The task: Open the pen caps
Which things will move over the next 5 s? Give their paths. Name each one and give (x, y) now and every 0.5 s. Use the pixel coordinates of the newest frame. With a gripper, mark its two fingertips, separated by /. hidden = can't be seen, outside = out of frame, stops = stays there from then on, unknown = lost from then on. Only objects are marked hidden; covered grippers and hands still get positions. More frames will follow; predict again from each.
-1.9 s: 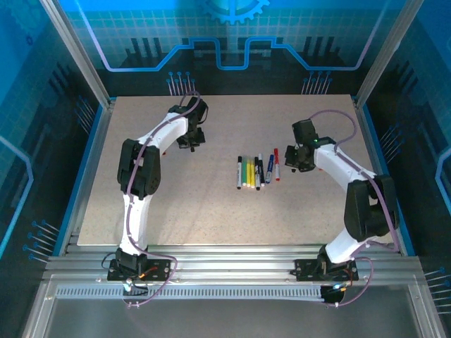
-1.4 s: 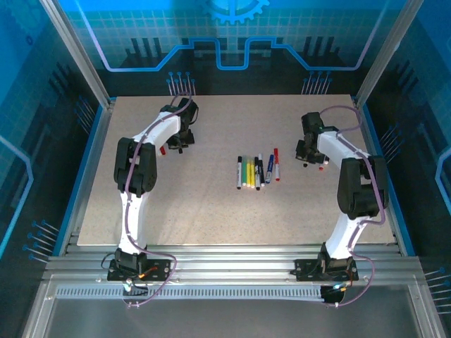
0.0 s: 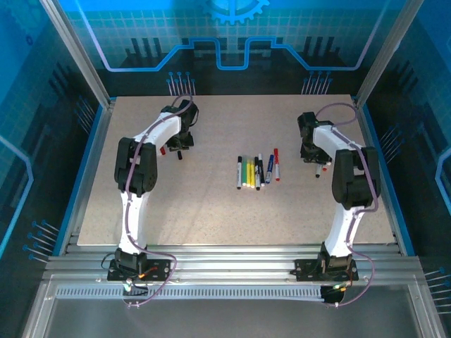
robot's left gripper: (175, 150)/(180, 149) (210, 146)/(219, 145) (225, 155)/(233, 155) (231, 156)/(239, 156) (233, 158)/(241, 158) (232, 162)/(238, 162) (232, 161)/(234, 161) (233, 154)/(235, 154) (236, 154)/(238, 154) stops
robot's right gripper: (314, 161)/(321, 162) (282, 167)/(293, 168) (269, 178)/(282, 180) (269, 179)/(281, 181) (269, 181)/(281, 182) (267, 182)/(279, 184) (260, 183)/(271, 184) (242, 178)/(255, 180) (233, 170)/(244, 172) (235, 173)/(236, 173) (237, 175)/(238, 175)

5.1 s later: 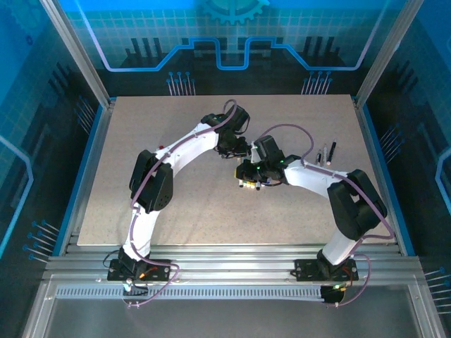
white marker with black end: (240, 170) (240, 172) (240, 173) (242, 186) (267, 182) (294, 164) (306, 158) (315, 163) stops
black pen cap: (237, 155) (238, 156) (238, 155) (225, 143) (210, 141) (199, 152) (187, 157) (185, 159) (186, 159) (187, 159) hidden
robot's left gripper: (236, 155)/(241, 155) (235, 155)/(241, 155) (239, 155)/(240, 155) (234, 145)/(235, 144) (213, 138)/(214, 137) (194, 155)/(195, 155) (184, 156)/(187, 156) (182, 157)/(188, 157) (180, 149)/(187, 148) (199, 143)/(208, 142) (223, 154)/(231, 154)
robot's right gripper: (237, 175)/(238, 175) (237, 178)/(239, 178) (237, 177)/(238, 178) (236, 198)/(237, 198) (265, 190)/(266, 191) (294, 169)/(295, 170) (304, 164)/(306, 164) (307, 165)/(314, 166) (308, 159)/(315, 160) (288, 177)/(294, 179) (268, 179)/(277, 182)

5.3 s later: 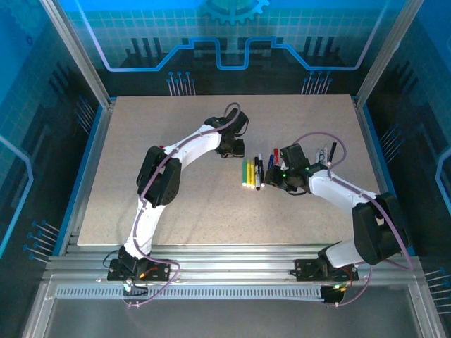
green highlighter: (245, 172) (245, 172) (242, 172) (239, 169) (236, 167) (235, 168) (235, 169) (237, 177) (241, 187) (287, 164) (301, 159)
clear highlighter cap: (245, 159) (245, 159) (240, 159) (238, 157) (236, 154) (235, 155) (234, 155) (232, 149) (230, 142) (209, 158) (199, 161)
robot's left gripper: (231, 155)/(238, 155) (237, 159)/(245, 158) (235, 160)/(241, 160) (236, 159)/(238, 159) (235, 154)/(236, 154) (236, 155)/(237, 155) (232, 155)/(239, 154) (235, 154)/(235, 154) (230, 140)/(231, 140) (210, 160)/(211, 160) (197, 163)/(201, 162)
robot's right gripper: (268, 179)/(276, 182) (268, 178)/(276, 181) (267, 179)/(275, 182) (257, 180)/(265, 182) (236, 172)/(245, 175) (231, 170)/(237, 172) (233, 172)/(234, 173) (233, 172)/(234, 172) (240, 190)/(241, 191) (284, 168)/(286, 168) (300, 164)/(301, 164)

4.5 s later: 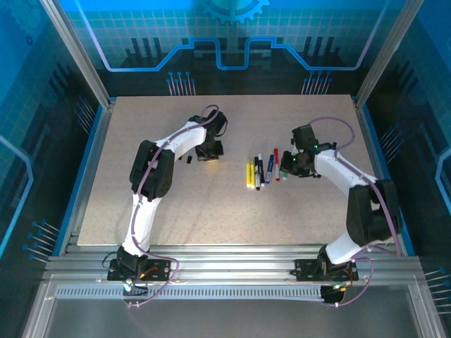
green highlighter: (287, 164) (301, 159) (309, 165) (309, 165) (309, 165) (309, 165) hidden hidden hidden hidden (309, 165)
clear highlighter cap: (209, 158) (199, 161) (197, 161) (197, 161) (197, 161) hidden hidden hidden hidden hidden (197, 161)
yellow highlighter: (248, 173) (248, 173) (248, 173) (248, 173) (248, 173) (248, 173) (247, 173) (247, 173) (243, 173) (240, 172) (237, 168)
clear highlighter cap: (248, 161) (248, 161) (248, 161) (248, 161) (248, 161) (248, 161) (247, 161) (246, 161) (243, 161) (240, 161) (237, 156)
robot's left gripper: (211, 159)/(212, 159) (197, 163)/(201, 162) (192, 163)/(200, 162) (195, 152)/(204, 151) (227, 155)/(237, 155) (235, 162)/(245, 162) (239, 159)/(248, 159) (240, 162)/(249, 162) (240, 162)/(246, 162) (238, 161)/(240, 161) (236, 157)/(237, 157)
robot's right gripper: (284, 168)/(285, 169) (300, 164)/(301, 164) (306, 167)/(312, 168) (306, 163)/(315, 164) (282, 170)/(294, 173) (279, 170)/(291, 173) (278, 170)/(289, 173) (277, 172)/(288, 175) (275, 174)/(285, 177) (265, 175)/(275, 177) (247, 170)/(257, 174)

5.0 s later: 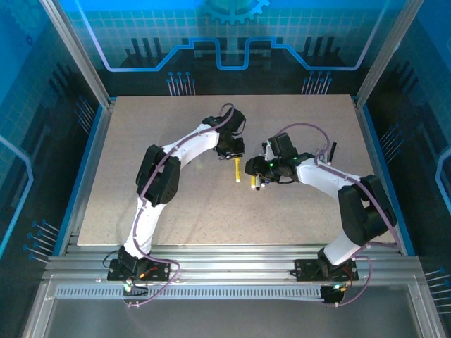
yellow highlighter: (237, 168) (240, 167) (241, 165) (240, 168) (240, 168) (238, 185) (258, 182) (294, 163) (300, 167) (304, 171) (306, 171)
clear highlighter cap: (237, 156) (239, 154) (240, 153) (240, 155) (238, 155) (236, 151) (226, 149) (210, 163) (206, 164) stops
robot's left gripper: (236, 157)/(237, 156) (239, 156)/(240, 156) (240, 154)/(241, 154) (239, 156)/(244, 154) (239, 155)/(241, 154) (235, 150)/(238, 149) (223, 149)/(225, 148) (207, 163)/(209, 163) (201, 163)/(206, 163) (198, 161)/(205, 162) (213, 150)/(221, 150)
robot's right gripper: (246, 170)/(256, 174) (238, 172)/(247, 176) (237, 171)/(238, 171) (237, 173)/(238, 174) (236, 174)/(238, 174) (235, 191)/(236, 191) (257, 187)/(258, 188) (290, 168)/(292, 168) (297, 172)/(303, 172) (302, 173)/(310, 174) (288, 164)/(299, 168)

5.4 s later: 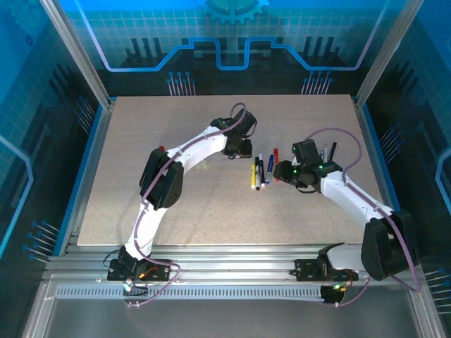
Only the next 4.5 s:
yellow highlighter: (253, 173) (253, 173) (253, 173) (252, 173) (249, 173) (237, 172) stops
robot's left gripper: (238, 155)/(246, 155) (245, 155)/(252, 155) (247, 160)/(254, 160) (247, 162)/(253, 162) (247, 162)/(250, 162) (236, 161)/(237, 161) (238, 157)/(239, 157) stops
robot's right gripper: (277, 173)/(288, 176) (277, 173)/(288, 177) (277, 174)/(287, 178) (275, 175)/(285, 178) (273, 176)/(282, 180) (255, 178)/(263, 181) (233, 173)/(242, 177) (233, 173)/(236, 175) stops

